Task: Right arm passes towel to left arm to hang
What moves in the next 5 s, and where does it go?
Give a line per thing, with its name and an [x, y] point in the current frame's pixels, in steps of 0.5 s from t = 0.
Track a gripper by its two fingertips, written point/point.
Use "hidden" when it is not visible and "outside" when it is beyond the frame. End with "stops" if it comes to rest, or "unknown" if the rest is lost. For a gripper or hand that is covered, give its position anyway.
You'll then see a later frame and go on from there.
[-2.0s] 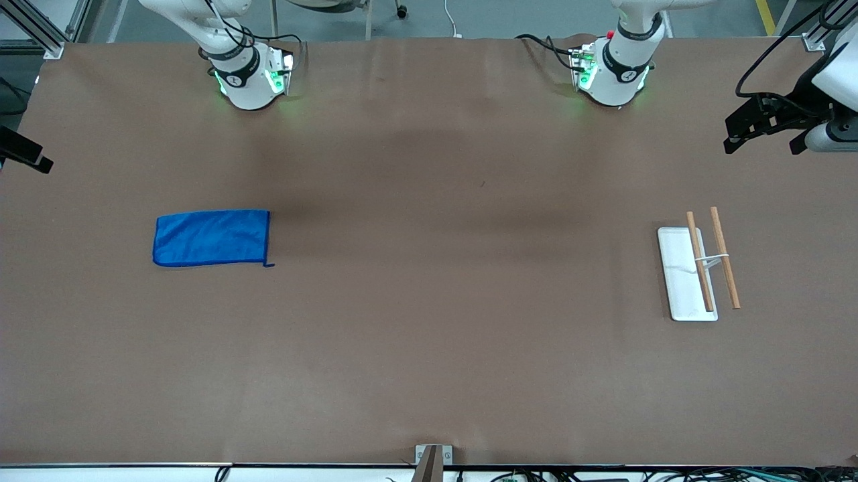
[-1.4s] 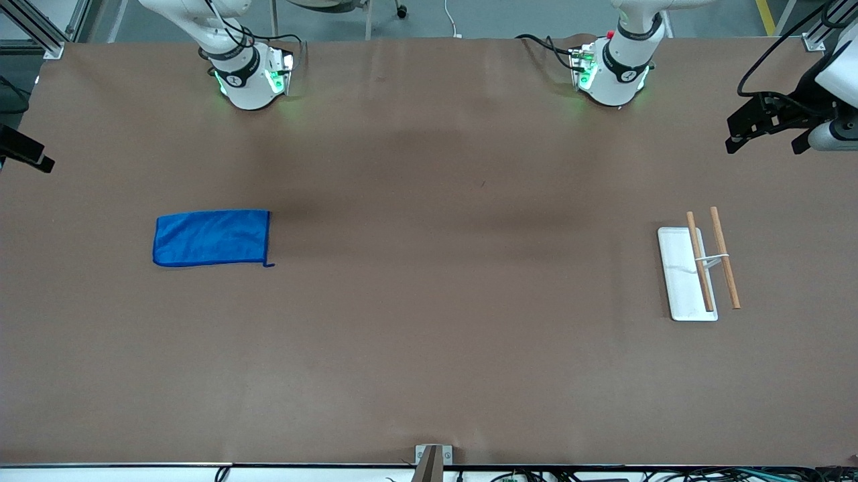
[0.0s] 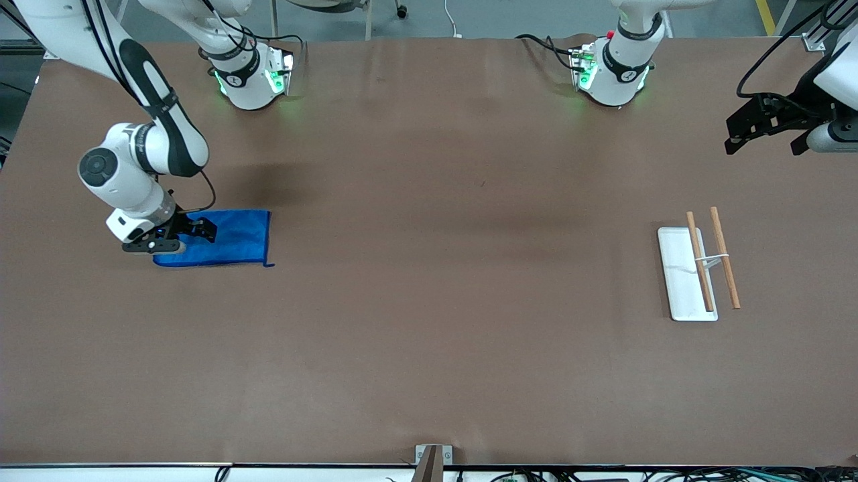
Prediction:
blue towel: [212, 238] [212, 238] [213, 237] [216, 236] [241, 236] [292, 234] [394, 222] [447, 191] [461, 176] [465, 173] [469, 173]
robot's left gripper: [729, 151]/[789, 151] [729, 150]/[789, 151] [713, 140]/[770, 143] [644, 147]/[685, 162] [574, 144]/[605, 165] [529, 133]/[547, 155] [509, 146]/[511, 166] [485, 176]/[475, 194] [476, 185]/[460, 200] [482, 182]/[466, 193] [479, 182]/[471, 187]
robot's right gripper: [176, 239]/[209, 239] [188, 235]/[216, 233] [196, 235]/[213, 234] [198, 228]/[202, 227] [179, 224]/[185, 224] [273, 225]/[278, 224] [390, 210]/[393, 209] [440, 178]/[443, 177] [460, 159]/[462, 158] stops

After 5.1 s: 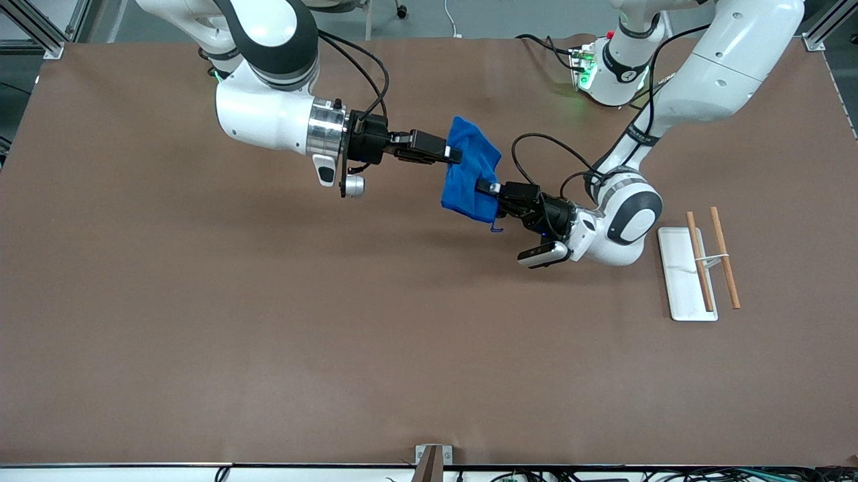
blue towel: [471, 173] [473, 182] [508, 234] [555, 266] [612, 280] [635, 266] [682, 259] [709, 262] [728, 265] [723, 265] [701, 265]
robot's left gripper: [477, 183]/[473, 186] [487, 191]/[486, 191] [498, 213]/[497, 213] [542, 249]/[543, 249] [609, 266]/[610, 265] [657, 255]/[658, 255] [723, 245]/[724, 245] [745, 249]/[746, 249] [777, 258]/[778, 258] [779, 266]/[781, 266] [777, 272]/[805, 272]
robot's right gripper: [462, 158]/[464, 157] [460, 159]/[464, 157] [380, 201]/[397, 192] [245, 229]/[279, 226] [109, 218]/[148, 226] [8, 161]/[56, 173] [10, 159]/[59, 170] outside/[41, 171] outside/[37, 171] outside/[41, 167] outside/[41, 169]

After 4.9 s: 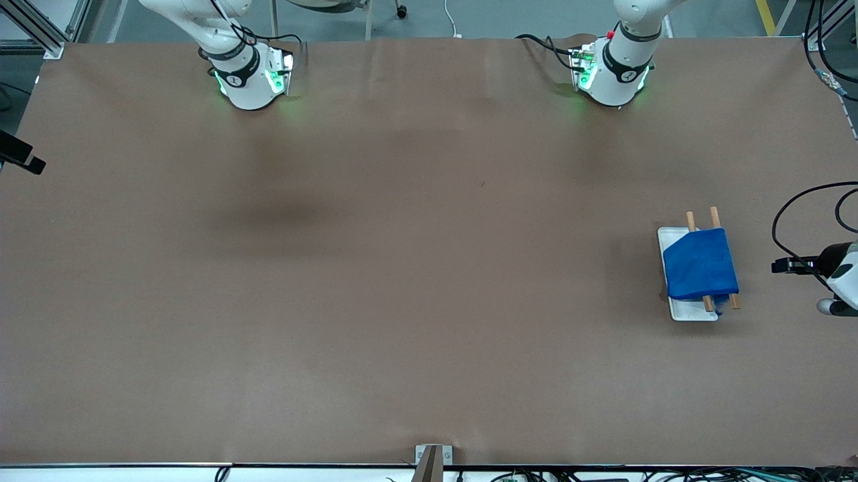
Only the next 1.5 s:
robot's left gripper: [775, 269]/[795, 270] [795, 273]/[845, 272] [771, 216]/[833, 216] [765, 184]/[833, 186]

